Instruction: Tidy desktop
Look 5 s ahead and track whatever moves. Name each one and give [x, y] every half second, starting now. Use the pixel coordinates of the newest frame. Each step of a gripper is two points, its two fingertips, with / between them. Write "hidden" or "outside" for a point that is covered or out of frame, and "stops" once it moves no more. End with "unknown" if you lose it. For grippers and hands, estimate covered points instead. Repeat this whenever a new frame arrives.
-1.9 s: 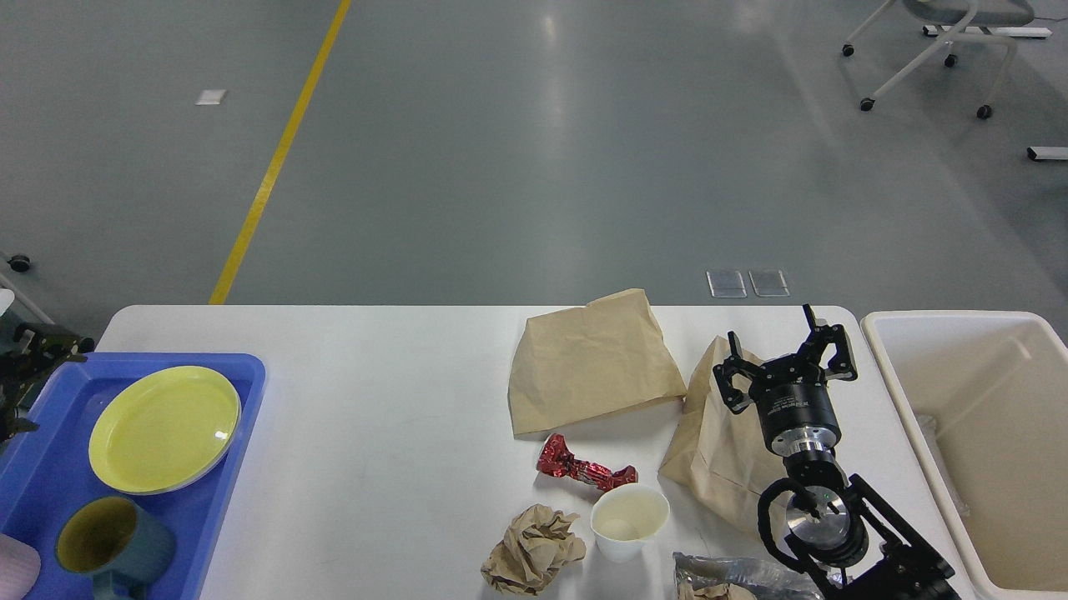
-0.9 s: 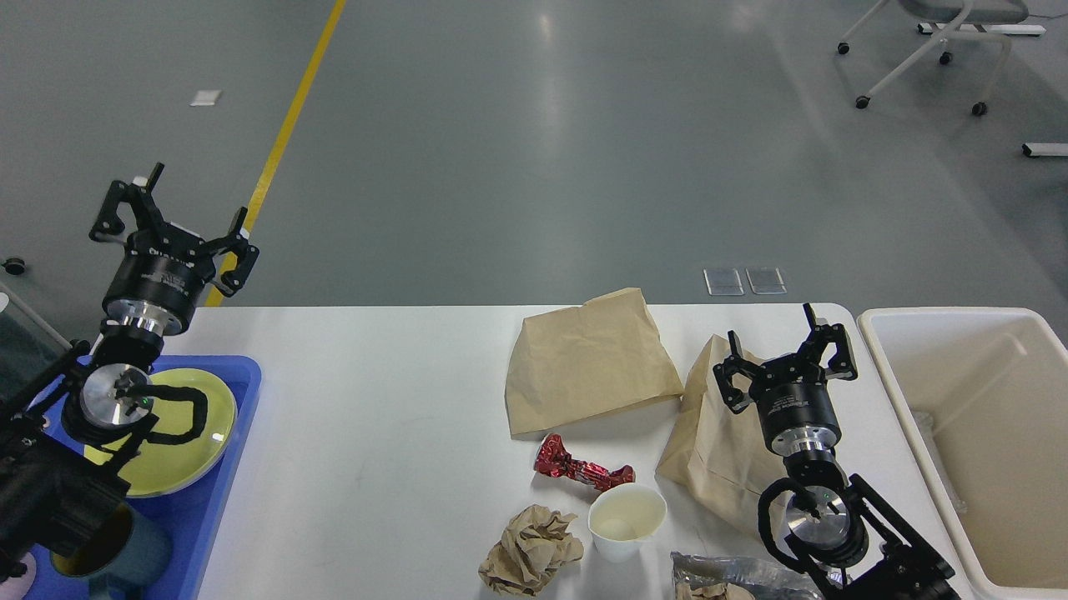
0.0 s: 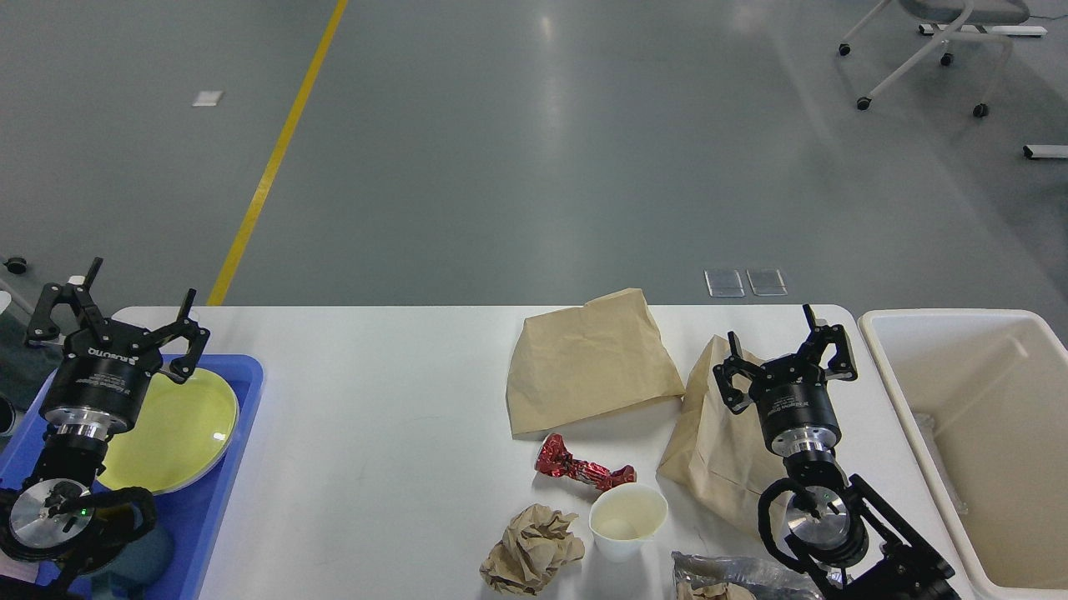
robot's left gripper: [108, 261]/[191, 290] [85, 242]/[170, 268] [162, 283]/[236, 311] [155, 278]/[233, 300] [144, 282]/[224, 299] stops
robot's right gripper: [801, 304]/[733, 329] [801, 304]/[733, 329] [801, 303]/[734, 328] [801, 303]/[733, 329] [801, 303]/[734, 329] [801, 303]/[734, 329] [830, 291]/[760, 315] [908, 275]/[830, 294] [906, 282]/[829, 303] [832, 306]/[761, 328] [843, 303]/[770, 325]

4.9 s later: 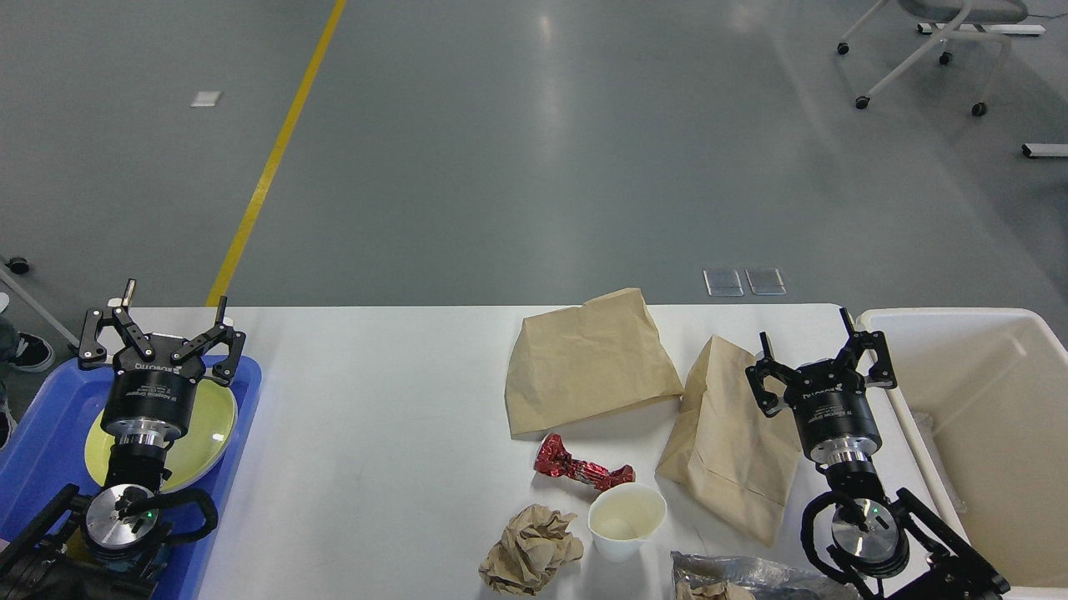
robot's right gripper: [836, 307]/[764, 330] [851, 292]/[777, 312] [812, 281]/[745, 312] [839, 280]/[775, 315] [836, 262]/[777, 305] [753, 252]/[734, 312] [701, 233]/[740, 286] [699, 280]/[792, 278] [718, 325]/[818, 318] [647, 384]/[719, 389] [664, 405]/[730, 408]

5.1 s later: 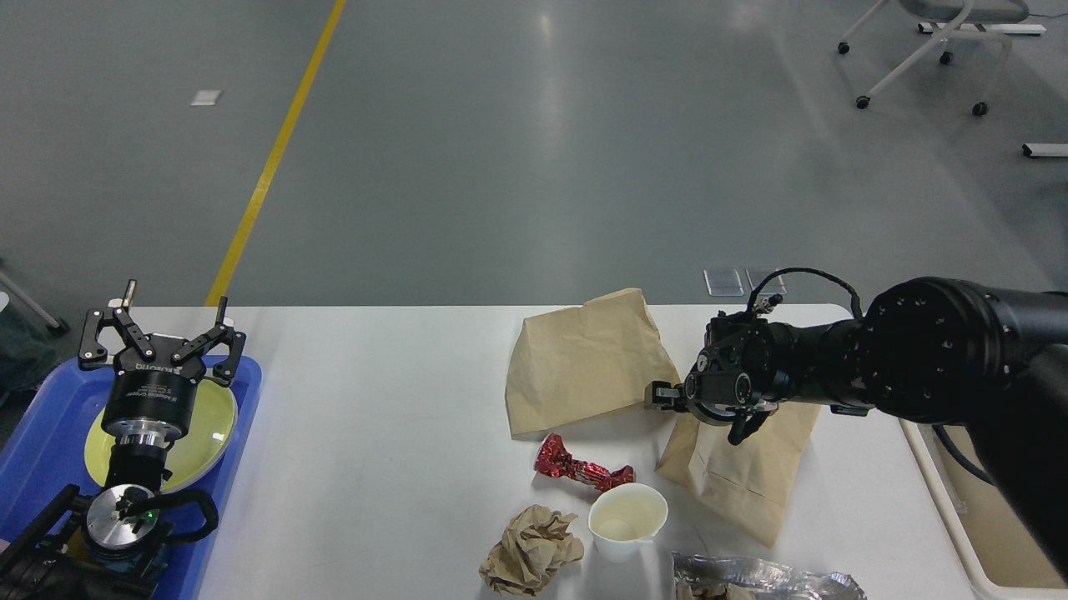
narrow brown paper bag: [743, 440] [733, 445] [729, 441] [757, 408] [815, 342] [852, 302] [920, 326] [986, 395] [1036, 454] [1002, 464] [958, 495]
robot's right gripper: [669, 403]/[735, 407] [700, 428]/[704, 429] [704, 426]/[704, 426] [736, 400]/[736, 400] [786, 324]/[786, 324] [804, 288]/[804, 288] [1013, 293]/[1013, 293] [1034, 382]/[1034, 382] [1045, 450]/[1045, 450] [990, 425]/[1056, 473] [985, 404]/[1051, 451]

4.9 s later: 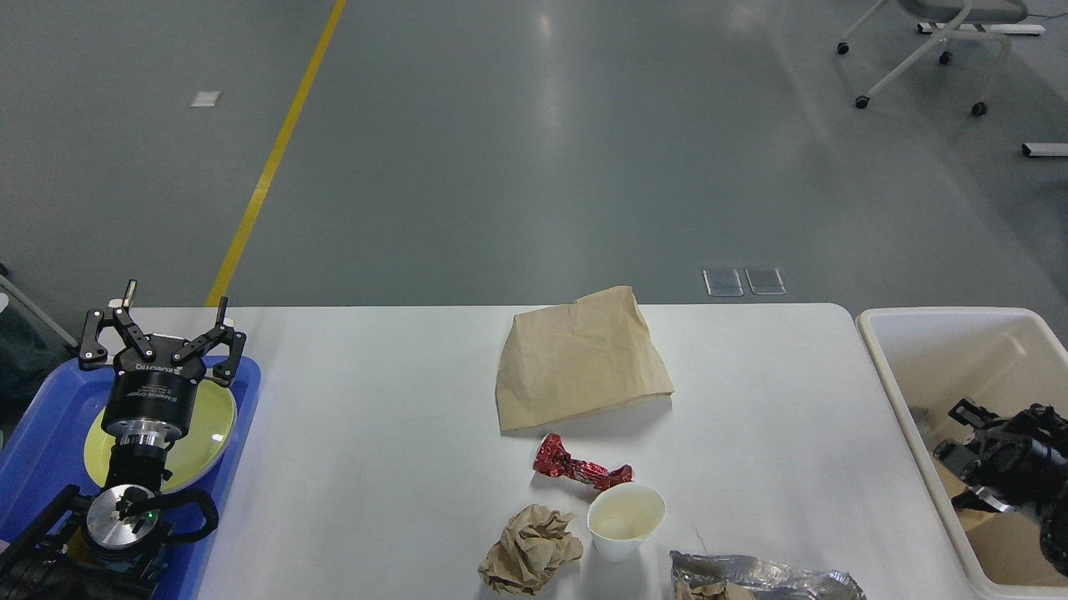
robot's right gripper: [991, 417]/[1058, 465] [924, 332]/[1007, 348] [789, 275]/[883, 261] [696, 291]/[802, 276] [688, 293]/[784, 287] [672, 292]/[746, 314] [622, 317]/[679, 333] [617, 337]/[673, 333] [620, 350]/[675, 353] [634, 362]/[634, 362] [634, 377]/[634, 377]

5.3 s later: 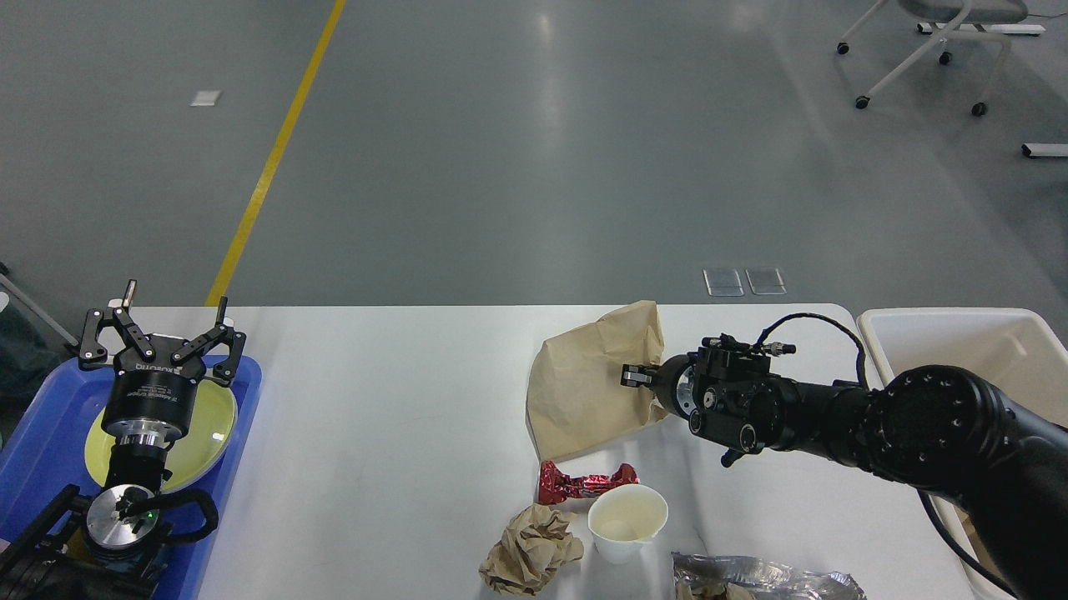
wide brown paper bag: [596, 383] [622, 355] [663, 318] [769, 256] [931, 268] [1022, 346] [1020, 426] [1000, 475] [993, 500] [990, 517] [990, 517]
robot's right gripper: [645, 371]/[645, 371] [651, 361]/[651, 361] [706, 281]/[706, 281] [837, 229]/[837, 229] [1049, 258]/[1049, 258] outside outside [1000, 466]/[1062, 519] [989, 433]/[1050, 486] [971, 344]/[1051, 372] [803, 310]/[893, 315]

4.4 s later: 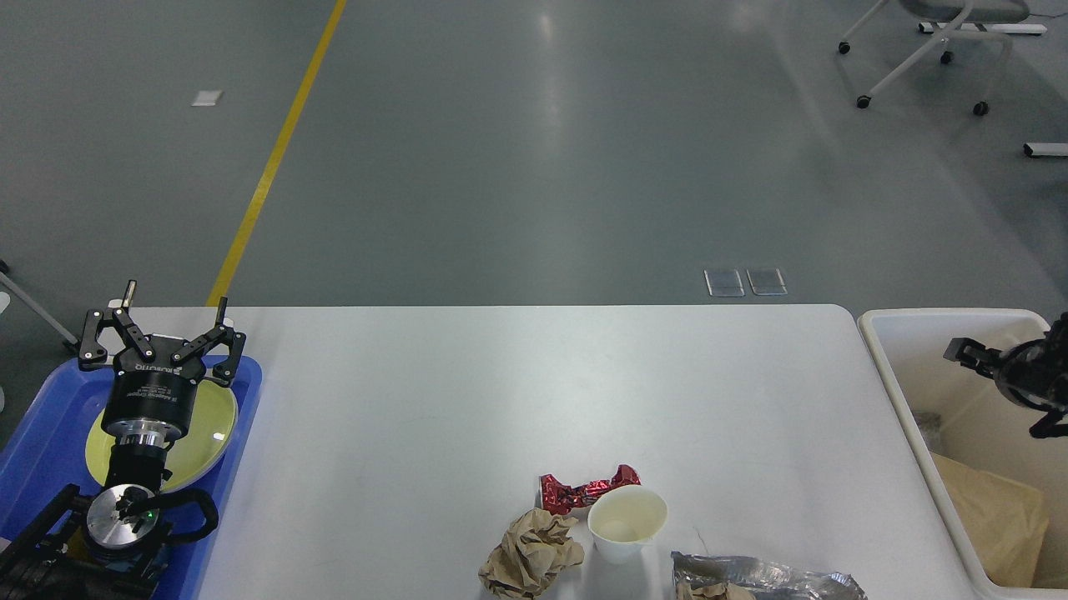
silver foil tray: [768, 598] [768, 598] [768, 598] [768, 598] [768, 598] [768, 598] [768, 598] [772, 598] [782, 595] [787, 575] [793, 519]
crumpled brown paper: [714, 598] [714, 598] [714, 598] [714, 598] [714, 598] [714, 598] [714, 598] [720, 598] [734, 597] [738, 579] [739, 514]
robot's right gripper: [975, 360]/[1052, 393] [842, 304]/[932, 309] [728, 356]/[826, 361] [742, 409]/[839, 421] [812, 529]/[900, 547] outside outside outside outside outside [893, 553]/[893, 553]

